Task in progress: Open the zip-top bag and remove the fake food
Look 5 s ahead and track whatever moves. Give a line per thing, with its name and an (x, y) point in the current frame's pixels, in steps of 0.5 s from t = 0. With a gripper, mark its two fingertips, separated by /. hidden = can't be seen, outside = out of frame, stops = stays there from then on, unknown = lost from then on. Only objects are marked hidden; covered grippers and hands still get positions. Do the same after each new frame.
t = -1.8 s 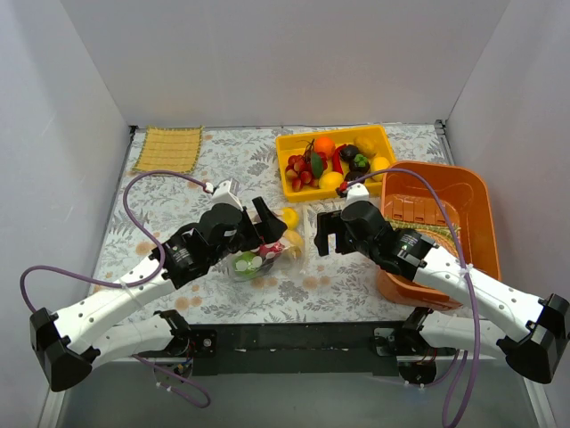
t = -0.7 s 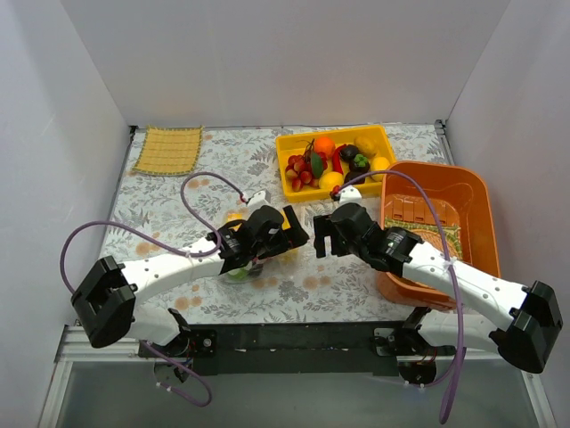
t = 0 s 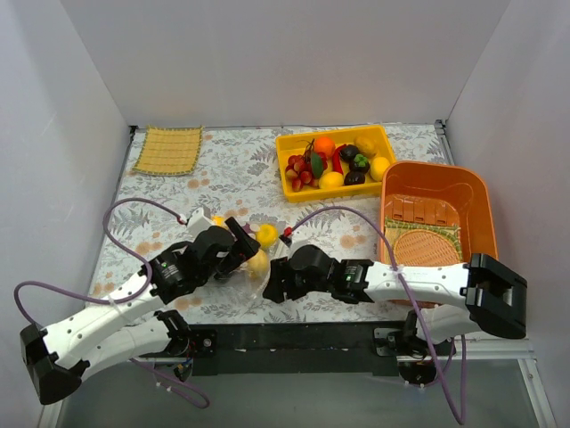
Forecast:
yellow apple: (256, 261) (256, 259) (256, 258) (256, 257) (258, 256) (259, 256) (263, 255) (265, 255) stops
red apple: hidden hidden (231, 255) (231, 255) (233, 254) (235, 254) (239, 255) (241, 256) stops
robot's left gripper: (235, 259)/(258, 243) (229, 278)/(245, 266) (232, 288)/(242, 281) (237, 290)/(246, 283) (243, 290)/(253, 283) (252, 290)/(261, 282) (264, 282)/(266, 280) (267, 281)/(268, 280) (268, 283)/(269, 283) (266, 289)/(267, 289) (267, 290)/(268, 289)
robot's right gripper: (264, 294)/(279, 288) (251, 296)/(263, 294) (252, 296)/(263, 295) (253, 293)/(263, 293) (259, 292)/(259, 292) (268, 293)/(268, 293) (277, 293)/(278, 293) (274, 292)/(281, 293) (280, 286)/(280, 286) (279, 287)/(288, 289) (275, 299)/(283, 301)

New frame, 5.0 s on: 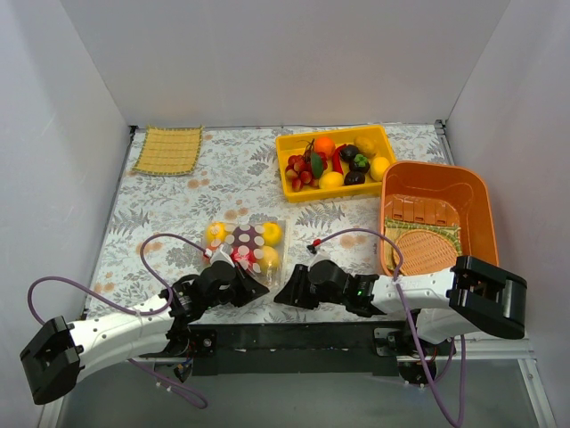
clear polka-dot zip-top bag: (246, 255) (245, 254) (249, 256) (253, 254) (262, 248) (268, 248) (271, 249) (273, 250) stops
yellow apple: (267, 259) (267, 258) (270, 261) (273, 259) (281, 250) (282, 252) (284, 253) (285, 254) (284, 254) (284, 256) (288, 259)
red apple: (244, 259) (243, 259) (247, 261) (250, 262) (258, 259) (259, 263) (260, 266) (259, 268) (258, 267) (258, 267) (263, 271)
yellow-green mango: (271, 234) (269, 233) (274, 236) (276, 233) (283, 223) (281, 228) (278, 231) (277, 233) (277, 233) (278, 234) (280, 240)
purple fake onion: (246, 237) (245, 237) (250, 239) (251, 240) (258, 235) (259, 235) hidden hidden hidden hidden hidden
yellow bell pepper: (216, 234) (215, 234) (220, 235) (228, 235) (245, 230) hidden hidden hidden hidden hidden hidden
robot's left gripper: (267, 290)/(268, 289) (268, 291)/(269, 290) (271, 295)/(272, 294) (270, 293)/(271, 292) (273, 286)/(275, 285) (274, 272)/(286, 269) (269, 255)/(286, 256) (265, 235)/(282, 236) (262, 233)/(264, 233) (266, 234)/(268, 234) (272, 242)/(274, 242)
robot's right gripper: (275, 299)/(283, 301) (279, 296)/(279, 296) (286, 283)/(286, 283) (297, 241)/(297, 241) (310, 195)/(311, 195) (301, 196)/(302, 196) (299, 198)/(300, 198) (297, 197)/(297, 197) (297, 192)/(302, 192) (293, 228)/(304, 225) (284, 262)/(305, 255)

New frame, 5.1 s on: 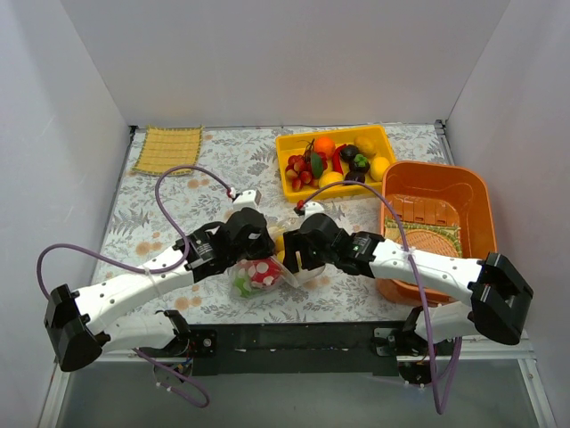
clear polka-dot zip-top bag: (273, 255) (267, 259) (264, 262) (263, 263) (254, 261) (252, 257) stops
yellow apple: (289, 259) (290, 262) (291, 264) (290, 267) (289, 268) (295, 256) (317, 206) (333, 170) (340, 160) stops
red apple: (264, 272) (265, 275) (266, 278) (266, 281) (261, 283) (256, 278) (256, 275) (257, 274) stops
yellow-green mango: (280, 241) (277, 242) (276, 243) (277, 243) (275, 243) (272, 238) stops
green fake vegetable: (244, 284) (239, 284) (236, 284) (235, 282) (229, 274) (222, 269) (220, 267) stops
purple fake onion: hidden hidden (262, 248) (262, 249) (257, 245) (253, 240) stops
yellow bell pepper: hidden hidden hidden (246, 233) (242, 226) (236, 222) stops
robot's left gripper: (272, 244)/(274, 244) (264, 249)/(282, 247) (248, 260)/(255, 259) (245, 269)/(250, 268) (237, 263)/(241, 261) (233, 259)/(236, 256) (232, 256)/(235, 253) (233, 258)/(236, 255) (235, 259)/(238, 257) (235, 258)/(239, 256) (248, 255)/(251, 253)
robot's right gripper: (284, 263)/(305, 256) (284, 266)/(305, 262) (280, 262)/(300, 259) (275, 264)/(294, 261) (280, 262)/(296, 259) (288, 260)/(305, 256) (303, 234)/(321, 230) (332, 162)/(350, 162) (329, 148)/(351, 150) (326, 167)/(344, 167) (307, 258)/(311, 258)

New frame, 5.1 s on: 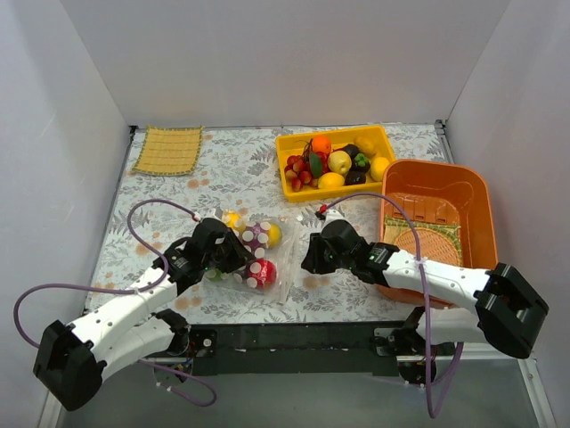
red apple: (261, 274) (266, 276) (265, 276) (266, 274) (275, 267) (307, 207) (335, 134) hidden (338, 135) stops
green fake vegetable: (216, 268) hidden hidden hidden hidden hidden (212, 259) (210, 259) stops
purple fake onion: (255, 238) (254, 240) (255, 242) (253, 240) (248, 236) stops
robot's left gripper: (252, 259)/(255, 257) (249, 275)/(251, 274) (250, 276)/(251, 275) (252, 276)/(253, 275) (247, 270)/(248, 269) (244, 267)/(245, 266) (252, 253)/(253, 252) (255, 241)/(257, 240) (255, 241)/(258, 240) (248, 238)/(255, 235) (258, 215)/(263, 212)
robot's right gripper: (302, 264)/(306, 263) (279, 267)/(291, 266) (262, 278)/(280, 273) (255, 281)/(276, 274) (267, 272)/(285, 267) (296, 219)/(316, 216) (328, 133)/(348, 135) (336, 128)/(354, 131) (334, 129)/(358, 132) (338, 118)/(360, 121) (315, 227)/(319, 227)

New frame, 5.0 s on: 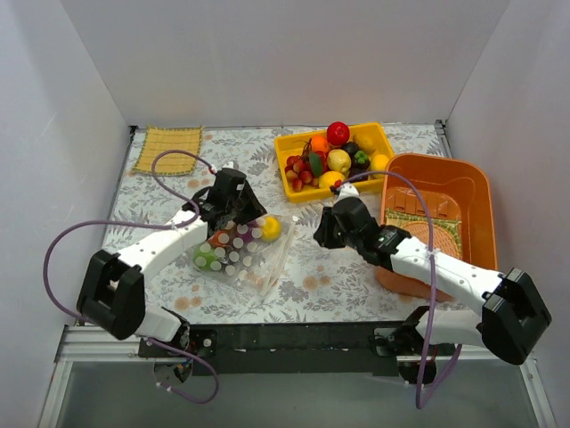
clear polka-dot zip-top bag: (246, 249) (244, 249) (234, 252) (227, 252) stops
yellow-green mango: (270, 228) (272, 230) (269, 240) (266, 247) (265, 251) (262, 254) (260, 258) (261, 257) (272, 254) (300, 229) (325, 151)
green fake vegetable: (207, 257) (206, 256) (198, 254) (195, 253) (196, 253) (195, 252) (195, 251) (195, 251) (192, 250) (188, 250) (186, 249)
purple fake onion: (246, 234) (245, 235) (239, 241) (234, 246) (232, 247) (232, 246) (232, 244) stops
orange fake vegetable: (219, 236) (219, 236) (215, 236) (211, 235) hidden hidden (211, 233) (211, 233) (208, 232) (204, 231) (202, 229)
robot's left gripper: (260, 214)/(265, 211) (267, 216)/(271, 215) (264, 227)/(267, 225) (263, 234)/(265, 232) (266, 236)/(267, 236) (269, 237)/(270, 237) (273, 237)/(274, 236) (274, 237)/(275, 237) (270, 234)/(271, 233) (269, 217)/(271, 215) (267, 201)/(273, 198)
robot's right gripper: (314, 234)/(318, 234) (286, 257)/(288, 257) (273, 251)/(281, 252) (265, 247)/(280, 250) (261, 248)/(277, 251) (258, 253)/(273, 252) (260, 259)/(276, 255) (255, 258)/(272, 253) (262, 259)/(275, 254) (294, 239)/(309, 235) (316, 159)/(332, 159)

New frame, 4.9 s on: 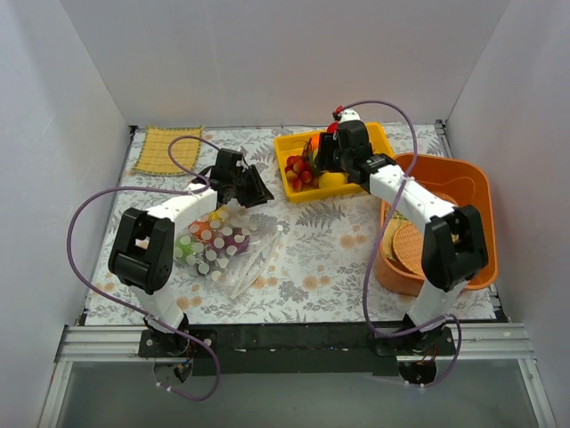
clear polka-dot zip-top bag: (228, 250) (228, 250) (228, 250) (228, 250) (228, 250) (228, 250) (228, 250) (228, 250) (236, 247) (246, 246) (243, 242)
yellow-green mango: (325, 157) (322, 111) (315, 114) (303, 130) (294, 144) (290, 148) stops
green fake vegetable: (186, 249) (186, 249) (186, 249) (186, 249) (186, 249) (186, 249) (186, 249) (186, 247) (197, 253) (211, 261) (212, 261)
purple fake onion: (233, 241) (233, 241) (233, 241) (233, 241) (233, 241) (233, 241) (233, 241) hidden hidden hidden (249, 243)
robot's left gripper: (267, 201)/(273, 198) (268, 201)/(274, 198) (270, 192)/(277, 189) (270, 193)/(277, 189) (270, 192)/(276, 189) (265, 196)/(272, 191) (246, 213)/(262, 207) (245, 248)/(266, 246) (248, 255)/(250, 255) (275, 239)/(276, 239) (266, 231)/(283, 228)
robot's right gripper: (316, 161)/(332, 160) (316, 116)/(331, 117) (309, 118)/(322, 120) (295, 137)/(309, 137) (289, 146)/(306, 147) (290, 143)/(310, 142) (306, 114)/(330, 114) (303, 179)/(327, 175) (296, 247)/(313, 243) (282, 247)/(289, 246) (269, 243)/(279, 243)

